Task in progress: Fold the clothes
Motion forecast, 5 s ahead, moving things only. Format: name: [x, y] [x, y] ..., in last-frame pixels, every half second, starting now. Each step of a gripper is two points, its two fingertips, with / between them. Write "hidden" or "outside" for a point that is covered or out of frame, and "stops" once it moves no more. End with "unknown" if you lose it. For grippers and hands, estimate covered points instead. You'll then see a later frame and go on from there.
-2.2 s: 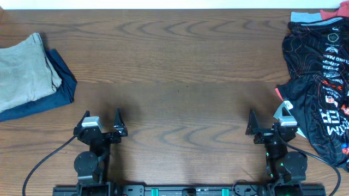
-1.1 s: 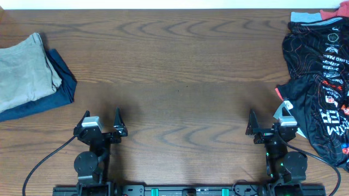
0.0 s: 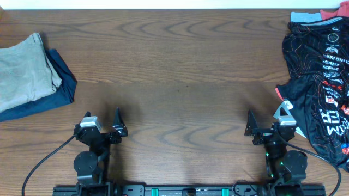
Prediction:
black printed cycling jersey: [324, 88] [324, 88] [324, 88] [324, 88] [324, 88] [324, 85] [321, 74] [296, 87] [276, 100] stops
robot's left gripper: [90, 113]/[118, 110] [90, 108]/[118, 104] [90, 108]/[118, 101] [93, 110]/[120, 103] [93, 110]/[120, 104] [93, 110]/[120, 104] [93, 110]/[120, 104] [93, 110]/[120, 104] [93, 110]/[120, 103] [114, 107]/[137, 99] [154, 116]/[176, 111]
robot's right gripper: [250, 111]/[279, 109] [257, 107]/[287, 108] [262, 101]/[292, 104] [294, 99]/[319, 109] [301, 113]/[319, 122] [307, 114]/[307, 114] [322, 69]/[322, 69] [237, 63]/[241, 61] [244, 83]/[274, 85] [278, 93]/[310, 102] [281, 96]/[314, 106]

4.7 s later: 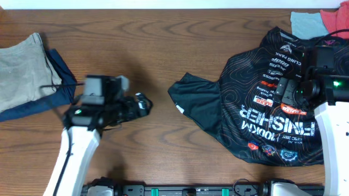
black printed cycling jersey: [275, 101] [275, 101] [276, 101] [267, 97] [236, 89] [209, 87] [208, 87] [207, 87] [195, 90] [187, 92] [185, 93]
robot's left gripper: [131, 111]/[153, 105] [168, 120]/[189, 116] [210, 125]/[229, 126] [205, 117]/[206, 117] [116, 62]/[129, 51] [143, 119]/[162, 106] [191, 140]/[213, 133] [196, 139]/[196, 138] [130, 135]/[131, 134] [110, 139]/[110, 139] [114, 139]/[114, 139]
robot's right gripper: [281, 95]/[314, 105] [281, 96]/[314, 106] [283, 96]/[316, 107] [288, 97]/[321, 110] [292, 98]/[324, 112] [292, 99]/[324, 112] [292, 100]/[324, 113] [292, 100]/[324, 113] [286, 99]/[317, 113] [264, 111]/[287, 123] [256, 116]/[272, 125]

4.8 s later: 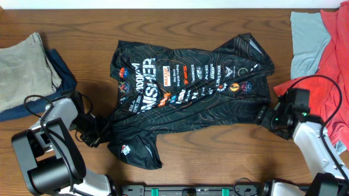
black printed cycling jersey: [185, 93] [185, 93] [185, 93] [186, 88] [187, 83] [189, 84] [190, 93] [206, 97] [238, 98] [255, 99] [255, 101]
robot's left gripper: [112, 139]/[113, 139] [116, 139]/[116, 138] [116, 139]/[116, 138] [116, 139]/[116, 139] [103, 115]/[104, 115] [73, 78]/[74, 78] [37, 58]/[37, 58] [59, 29]/[60, 29] outside [124, 27]/[124, 27] [175, 52]/[189, 50]
robot's right gripper: [256, 117]/[274, 127] [258, 116]/[271, 124] [262, 112]/[267, 115] [262, 116]/[262, 116] [274, 97]/[274, 97] [303, 70]/[303, 70] outside [338, 28]/[338, 28] outside [310, 14]/[310, 14] [313, 26]/[313, 26]

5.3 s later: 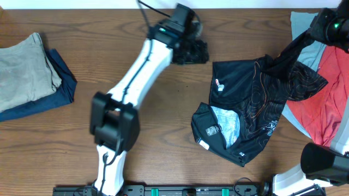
black printed cycling jersey: [255, 101] [255, 101] [255, 101] [253, 99] [210, 72] [196, 94] [194, 93] [186, 63] [184, 28] [186, 51] [185, 83]
robot's left gripper: [196, 59]/[211, 58] [209, 65]/[224, 67] [222, 71]/[229, 72] [214, 58]/[214, 58] [145, 17]/[145, 17] [56, 50]/[57, 50] [70, 18]/[71, 18] outside outside [117, 69]/[117, 69] [118, 133]/[118, 132]
robot's right gripper: [312, 29]/[312, 29] [309, 40]/[309, 40] [308, 44]/[308, 44] [311, 46]/[311, 46] [336, 45]/[336, 45] outside [347, 19]/[347, 19] outside outside [287, 63]/[287, 63] [278, 115]/[278, 115]

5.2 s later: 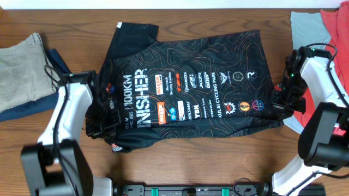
black printed cycling jersey: [183, 88] [182, 82] [181, 78] [181, 79] [182, 80] [183, 84] [187, 98] [187, 98] [194, 97] [204, 97] [209, 96]
red garment: [330, 87] [330, 87] [330, 87] [330, 87] [330, 87] [330, 87] [330, 87] [330, 87] [332, 86] [334, 84] [337, 79]
robot's left gripper: [116, 138]/[116, 138] [108, 104]/[109, 104] [97, 96]/[113, 85] [101, 112]/[118, 101] [102, 121]/[115, 112] [107, 135]/[107, 135] [98, 134]/[102, 132] [91, 119]/[103, 111] [93, 118]/[104, 110] [93, 117]/[104, 110] [92, 114]/[105, 105]
robot's right gripper: [277, 121]/[277, 121] [272, 84]/[272, 84] [259, 65]/[278, 73] [260, 81]/[276, 87] [263, 95]/[269, 97] [274, 118]/[274, 118] [269, 120]/[281, 123] [276, 84]/[286, 87] [279, 91]/[282, 92] [299, 94]/[303, 97] [314, 103]/[323, 111]

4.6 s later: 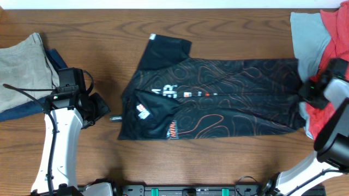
black printed cycling jersey: [206, 96] [209, 96] [212, 96] [212, 96] [212, 96] [204, 99] [190, 104] [187, 106] stops
red garment: [334, 83] [338, 78] [341, 73] [339, 76] stops
light blue garment: [313, 76] [317, 79] [321, 82] stops
robot's left gripper: [92, 116]/[104, 109] [92, 114]/[105, 105] [96, 109]/[110, 101] [115, 106]/[132, 101] [124, 114]/[137, 109] [128, 117]/[129, 117] [102, 133]/[106, 130] [86, 104]/[108, 90] [108, 64]/[131, 60] [115, 61]/[137, 59] [137, 62]/[144, 62]
robot's right gripper: [306, 97]/[313, 102] [317, 108]/[327, 117] [324, 112]/[334, 125] [305, 85]/[318, 97] [290, 87]/[305, 99] [290, 89]/[305, 100] [289, 89]/[304, 100] [286, 89]/[302, 99] [281, 92]/[299, 102] [278, 94]/[296, 104] [278, 91]/[296, 102]

